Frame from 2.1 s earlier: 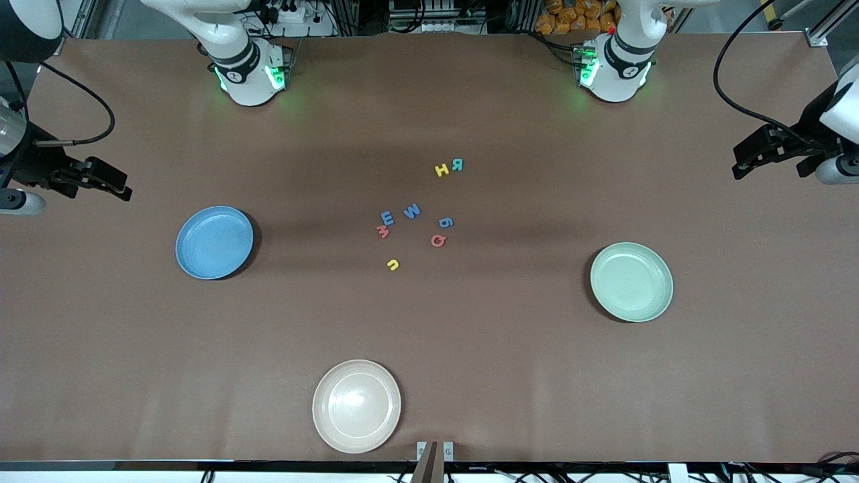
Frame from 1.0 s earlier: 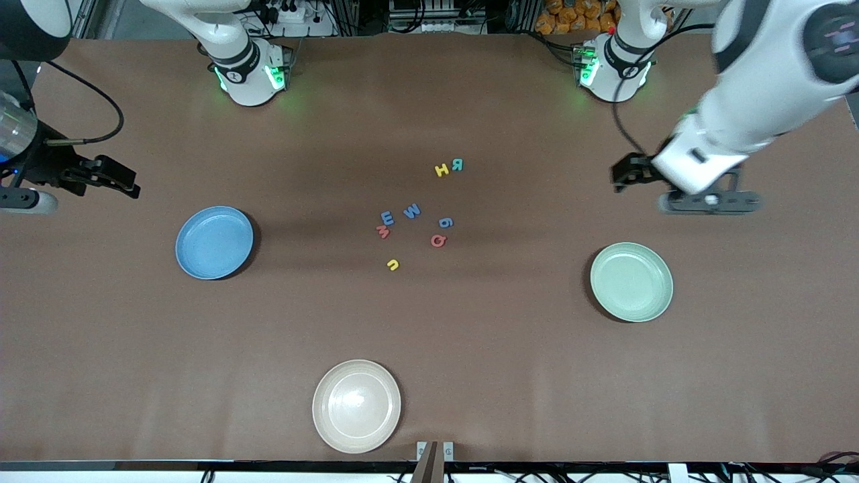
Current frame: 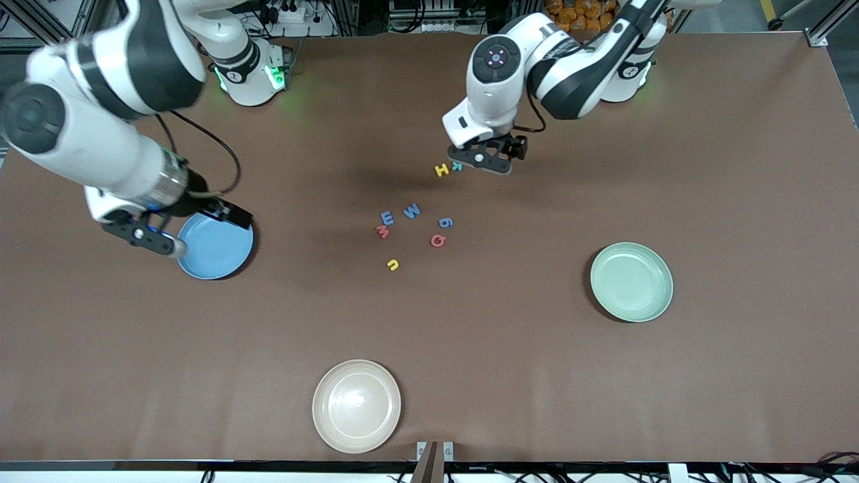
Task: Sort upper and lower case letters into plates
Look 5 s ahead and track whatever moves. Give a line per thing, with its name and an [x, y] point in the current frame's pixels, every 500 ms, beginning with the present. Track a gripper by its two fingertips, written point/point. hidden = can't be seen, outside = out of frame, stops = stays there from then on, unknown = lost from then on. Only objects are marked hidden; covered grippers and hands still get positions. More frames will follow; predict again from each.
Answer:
robot's left gripper: [470, 148]/[507, 159] [459, 138]/[489, 152] [451, 137]/[481, 150] [453, 146]/[481, 156] [451, 151]/[479, 158] [449, 152]/[476, 159] [448, 157]/[474, 163] [449, 162]/[473, 167] [450, 164]/[471, 168] [453, 166]/[462, 168] [472, 185]/[482, 186]
robot's right gripper: [211, 210]/[251, 226] [286, 238]/[317, 262] [328, 257]/[355, 282] [363, 261]/[386, 287] [384, 252]/[406, 277] [388, 255]/[406, 281] [385, 256]/[402, 282] [384, 255]/[400, 279] [386, 259]/[399, 278] [389, 264]/[396, 275] [390, 266]/[395, 273]

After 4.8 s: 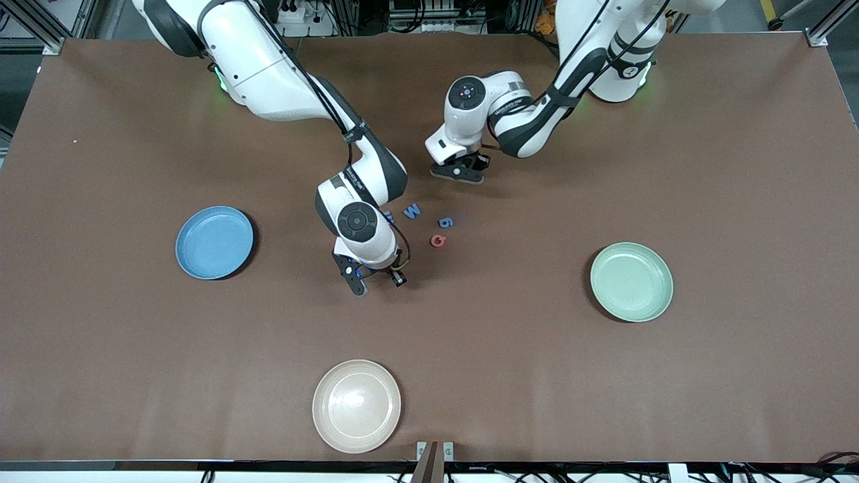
yellow lowercase letter u: hidden hidden [331, 273] [250, 254] hidden hidden hidden [225, 241] stops
robot's left gripper: [456, 171]/[465, 173] [518, 206]/[529, 208] [605, 238]/[617, 238] [632, 262]/[644, 263] [621, 272]/[652, 275] [534, 251]/[571, 258] [465, 216]/[500, 219] [408, 194]/[442, 200] [399, 190]/[427, 207] [404, 198]/[429, 216] [403, 199]/[426, 216]
robot's right gripper: [391, 266]/[396, 273] [381, 270]/[386, 278] [323, 270]/[330, 278] [239, 252]/[248, 257] [223, 241]/[232, 244] [211, 237]/[219, 238] [191, 234]/[217, 238] [135, 225]/[173, 230] [68, 194]/[116, 198] [63, 181]/[118, 182] [60, 168]/[115, 167]

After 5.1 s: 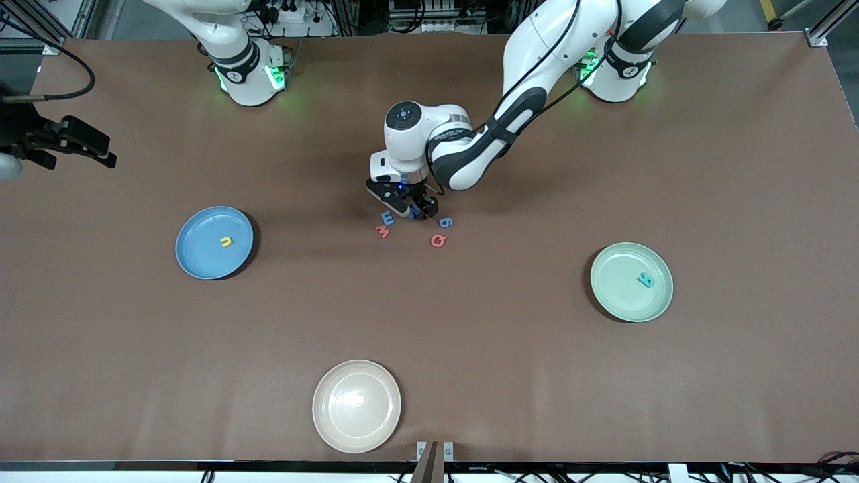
blue letter W: [412, 211] hidden hidden hidden hidden hidden hidden [635, 278] hidden [625, 279] [625, 279]
robot's left gripper: [402, 199]/[425, 216] [405, 205]/[421, 217] [408, 211]/[419, 217] [459, 226]/[475, 227] [581, 256]/[599, 255] [646, 251]/[663, 251] [649, 259]/[665, 258] [642, 271]/[662, 271] [610, 273]/[649, 273] [536, 258]/[573, 257] [460, 238]/[495, 239]
robot's right gripper: [59, 165]/[114, 164] [32, 159]/[90, 158] [35, 163]/[92, 162] [43, 167]/[99, 166] [49, 170]/[105, 169] [51, 171]/[106, 171] [51, 172]/[106, 171] [51, 172]/[106, 171] [52, 173]/[107, 172] [61, 177]/[115, 175] [82, 187]/[134, 184]

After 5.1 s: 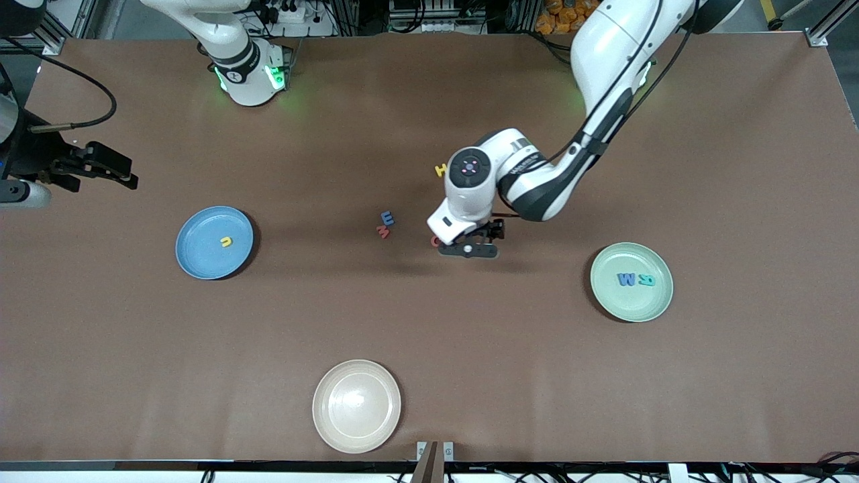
robot's left gripper: [453, 237]/[489, 239] [434, 235]/[466, 248] [424, 225]/[455, 239] [422, 227]/[452, 241] [424, 228]/[453, 242] [426, 230]/[453, 242] [428, 232]/[451, 242] [437, 245]/[449, 250] [529, 276]/[544, 279] [612, 264]/[627, 266] [633, 263]/[648, 264]
robot's right gripper: [83, 187]/[135, 184] [90, 188]/[142, 185] [92, 188]/[144, 186] [146, 204]/[195, 203] [206, 216]/[252, 212] [244, 221]/[287, 217] [272, 227]/[312, 222] [286, 229]/[325, 223] [324, 222]/[362, 221] [370, 212]/[405, 223] [408, 212]/[430, 239]

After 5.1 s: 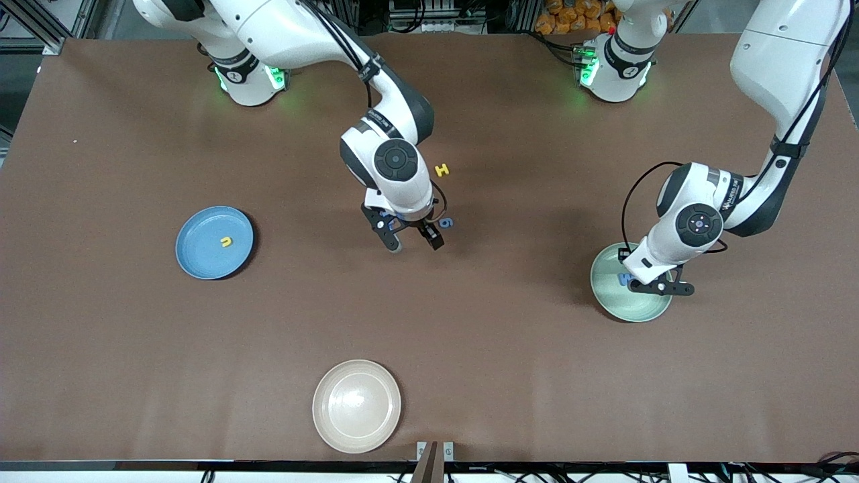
robot's left gripper: [631, 264]/[649, 265] [610, 266]/[647, 262] [568, 252]/[604, 242] [550, 245]/[584, 231] [538, 238]/[571, 223] [526, 231]/[560, 218] [522, 229]/[556, 216] [515, 226]/[549, 212] [508, 223]/[541, 209] [497, 217]/[530, 204] [461, 204]/[494, 191]
robot's right gripper: [412, 213]/[432, 241] [425, 213]/[438, 244] [440, 205]/[448, 236] [438, 210]/[445, 241] [439, 210]/[447, 240] [439, 212]/[447, 241] [440, 218]/[446, 238] [443, 225]/[445, 233] [441, 225]/[444, 233] [409, 232]/[414, 240] [328, 224]/[336, 232]

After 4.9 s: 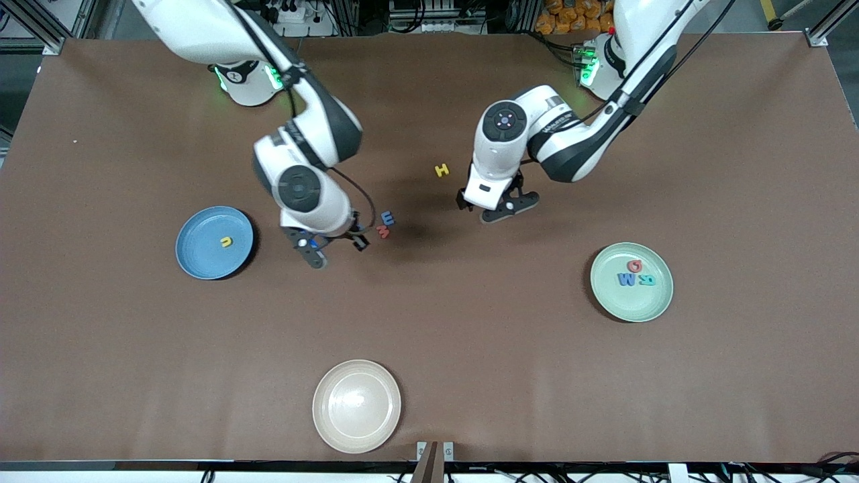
yellow letter H: [442, 170] hidden hidden [442, 170] [442, 170] [442, 170] [442, 170] hidden hidden hidden [485, 205]
robot's left gripper: [471, 208]/[505, 195] [432, 183]/[465, 172] [425, 179]/[456, 169] [421, 166]/[452, 158] [427, 161]/[458, 155] [428, 163]/[458, 158] [433, 168]/[460, 163] [432, 173]/[456, 168] [433, 174]/[445, 171] [439, 184]/[450, 181] [492, 215]/[505, 212]
robot's right gripper: [351, 228]/[358, 236] [255, 222]/[264, 228] [211, 225]/[221, 228] [202, 223]/[218, 227] [194, 223]/[227, 231] [243, 225]/[276, 239] [314, 232]/[348, 238] [346, 215]/[380, 216] [348, 212]/[382, 214] [349, 215]/[383, 215] [366, 209]/[400, 207]

